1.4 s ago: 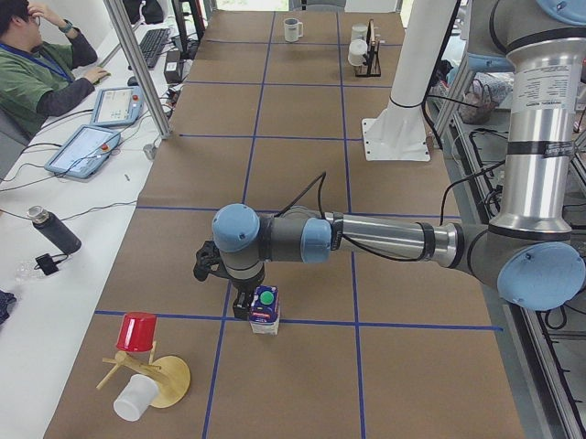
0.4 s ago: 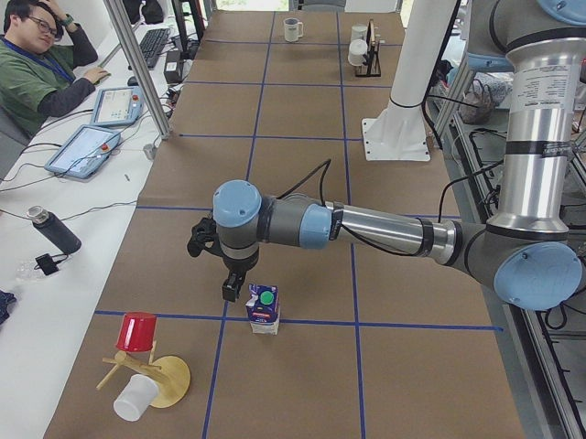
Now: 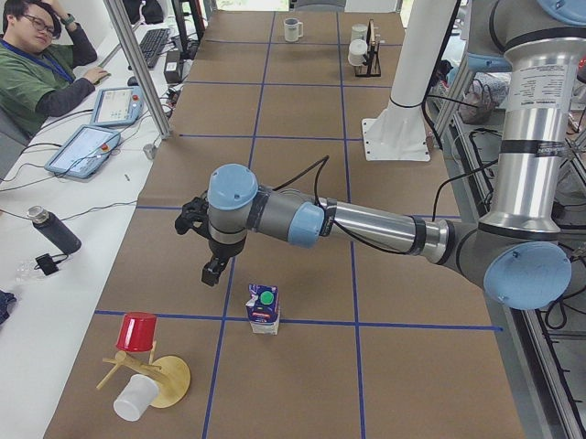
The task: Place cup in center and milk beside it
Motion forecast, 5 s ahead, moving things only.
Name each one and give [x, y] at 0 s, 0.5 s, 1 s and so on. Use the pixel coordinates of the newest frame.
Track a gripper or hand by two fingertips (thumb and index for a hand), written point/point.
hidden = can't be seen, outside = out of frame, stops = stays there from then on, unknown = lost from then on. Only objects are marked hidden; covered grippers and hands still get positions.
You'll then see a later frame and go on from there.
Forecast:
white mug: [292, 30] [292, 30] [292, 30] [292, 30] [291, 28] [276, 28] [271, 45] [274, 74] [277, 103] [287, 118] [295, 129]
human hand on the left: [47, 7]/[39, 1] [47, 9]/[40, 2] [47, 10]/[41, 3] [46, 12]/[41, 6] [45, 19]/[38, 13] [37, 23]/[29, 17] [35, 27]/[26, 22] [36, 32]/[28, 26] [38, 37]/[29, 30] stops
robot's right gripper: [293, 10]/[289, 1] [290, 17]/[288, 9] [291, 29]/[290, 22] [294, 31]/[293, 27] [292, 28]/[292, 27] [281, 26]/[281, 25] [262, 36]/[261, 35] [256, 72]/[256, 72] [275, 103]/[275, 102] [289, 126]/[290, 125] [293, 130]/[293, 129]

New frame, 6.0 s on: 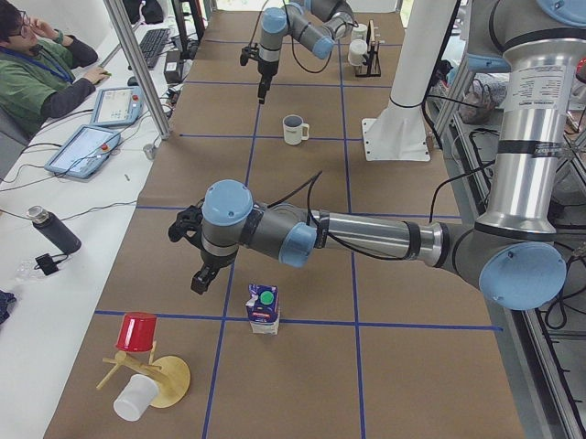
blue and white milk carton: [264, 309] [264, 309] [264, 309] [264, 309] [264, 309] [264, 309] [264, 309] [264, 309] [264, 309] [263, 309] [260, 294]
human hand on the left: [32, 29]/[23, 22] [31, 32]/[22, 23] [32, 33]/[23, 24] [32, 34]/[23, 25] [31, 33]/[22, 24] [31, 30]/[22, 21] [30, 26]/[22, 18] [32, 21]/[23, 13] [34, 15]/[25, 6] [35, 21]/[27, 13] [36, 25]/[28, 19]
robot's left gripper: [204, 287]/[225, 260] [212, 292]/[232, 264] [221, 299]/[236, 268] [229, 306]/[242, 274] [242, 313]/[252, 281] [256, 314]/[265, 283] [259, 315]/[268, 284] [260, 317]/[269, 286] [258, 319]/[267, 289] [258, 314]/[265, 290] [256, 308]/[262, 291]
robot's right gripper: [262, 104]/[267, 91] [242, 57]/[241, 47] [263, 20]/[259, 11] [294, 12]/[292, 3] stops

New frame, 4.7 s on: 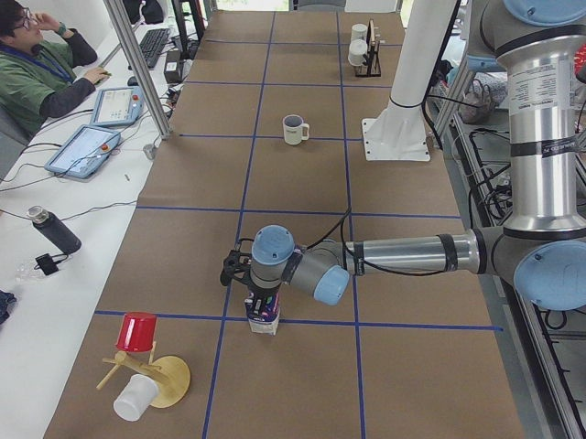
blue and white milk carton: [263, 309] [257, 284] [252, 258] [260, 222] [274, 183] [287, 143] [291, 136] stops
human hand on the left: [36, 25]/[28, 18] [36, 25]/[28, 19] [36, 25]/[28, 19] [39, 23]/[32, 16] [44, 20]/[38, 13] [49, 17]/[44, 9] [44, 23]/[38, 16] [38, 30]/[30, 24] stops
robot's left gripper: [257, 311]/[264, 292] [254, 300]/[260, 284] [248, 260]/[253, 245] [247, 206]/[251, 192] [265, 163]/[266, 151] [285, 135]/[285, 126] [287, 129]/[287, 120] [289, 129]/[289, 121] [290, 127]/[290, 112] [290, 121]/[289, 105] [273, 140]/[277, 124]

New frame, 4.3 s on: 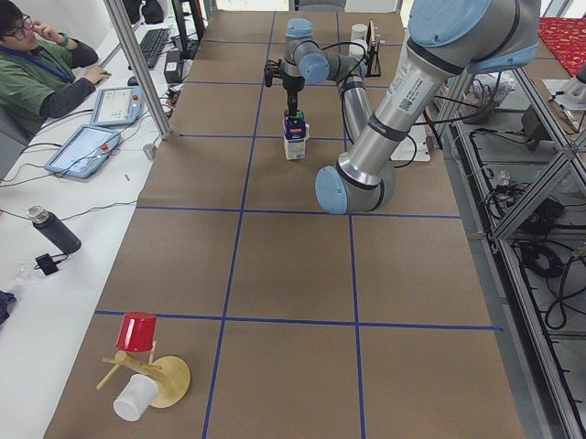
robot's left gripper: [291, 122]/[290, 106] [282, 129]/[284, 114] [259, 162]/[266, 146] [233, 226]/[244, 204] [236, 285]/[242, 257] [253, 310]/[261, 280] [275, 312]/[282, 280] [274, 310]/[282, 279] [272, 317]/[280, 285] stops

